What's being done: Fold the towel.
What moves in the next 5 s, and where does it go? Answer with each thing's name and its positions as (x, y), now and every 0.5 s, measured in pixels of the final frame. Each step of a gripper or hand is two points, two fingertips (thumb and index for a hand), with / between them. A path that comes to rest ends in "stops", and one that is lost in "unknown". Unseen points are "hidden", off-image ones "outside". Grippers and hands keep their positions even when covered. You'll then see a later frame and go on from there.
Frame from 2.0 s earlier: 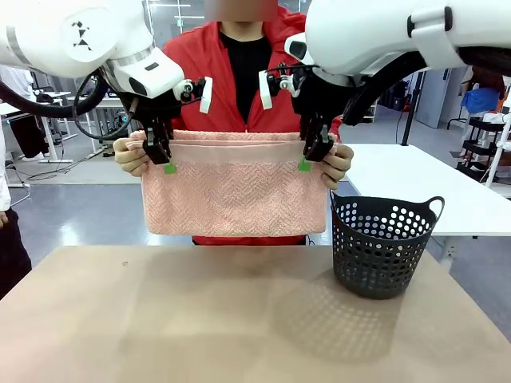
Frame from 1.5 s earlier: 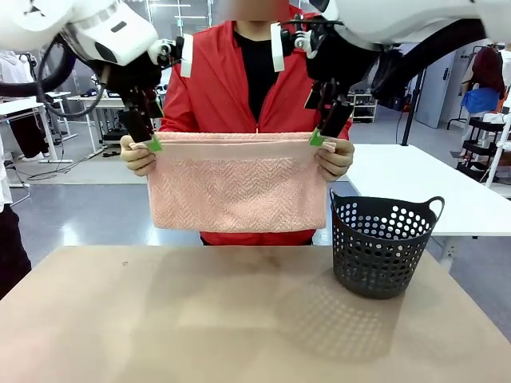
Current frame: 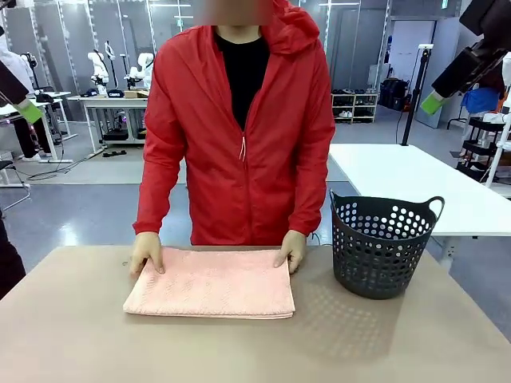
pink towel: (214, 284) (231, 283) (248, 282) (253, 285) (251, 289) (245, 307) (241, 322) stops
black perforated basket: (381, 244) (381, 244) (381, 244) (381, 244) (381, 244) (381, 244) (381, 244) (378, 236) (371, 215) (363, 194) (393, 159)
hand on the left: (161, 271)/(141, 273) (209, 271)/(194, 270) (257, 270)/(246, 268) (255, 259)/(247, 258) (219, 240)/(214, 245) (189, 238)/(184, 244) (182, 244)/(175, 250) (192, 245)/(185, 252) (217, 244)/(210, 251) (242, 243)/(236, 250) (306, 232)/(299, 237)
hand on the right: (276, 266)/(289, 271) (280, 264)/(289, 270) (284, 262)/(290, 268) (281, 263)/(288, 270) (273, 266)/(285, 274) (267, 277)/(282, 287) (278, 270)/(288, 278) (301, 231)/(307, 234) (320, 197)/(325, 202) (339, 164)/(343, 170) (367, 147)/(366, 159)
robot's left gripper: (33, 119)/(6, 102) (33, 119)/(5, 102) (33, 119)/(5, 102) (33, 119)/(5, 102) (33, 119)/(5, 102) (33, 119)/(5, 102) (33, 119)/(5, 102) (33, 119)/(5, 102) (33, 119)/(5, 102) (33, 119)/(5, 102) (61, 161)/(33, 150)

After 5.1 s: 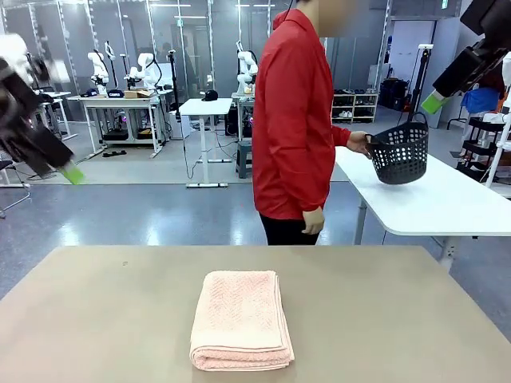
pink towel: (241, 322) (241, 322) (241, 322) (241, 322) (241, 322) (224, 320) (207, 318) (123, 318) (69, 309) (68, 309) (66, 314)
hand on the left: (319, 230)/(311, 235) (331, 226)/(323, 231) (335, 224)/(327, 230) (339, 227)/(331, 233) (337, 231)/(328, 237) (333, 228)/(324, 233) (329, 224)/(320, 230) (327, 213)/(319, 219) (324, 216)/(316, 221) (329, 217)/(321, 222) (331, 219)/(323, 225)
hand on the right: (373, 144)/(370, 157) (372, 139)/(371, 150) (379, 141)/(378, 153) (356, 163)/(355, 171) outside outside outside outside outside outside outside
robot's left gripper: (79, 184)/(51, 177) (148, 265)/(119, 272) (199, 282)/(175, 298) (218, 297)/(199, 312) (219, 309)/(216, 312) (217, 310)/(213, 313) (189, 306)/(185, 309) (108, 304)/(105, 306) (49, 293)/(46, 295) (53, 289)/(42, 294) (51, 276)/(27, 288)

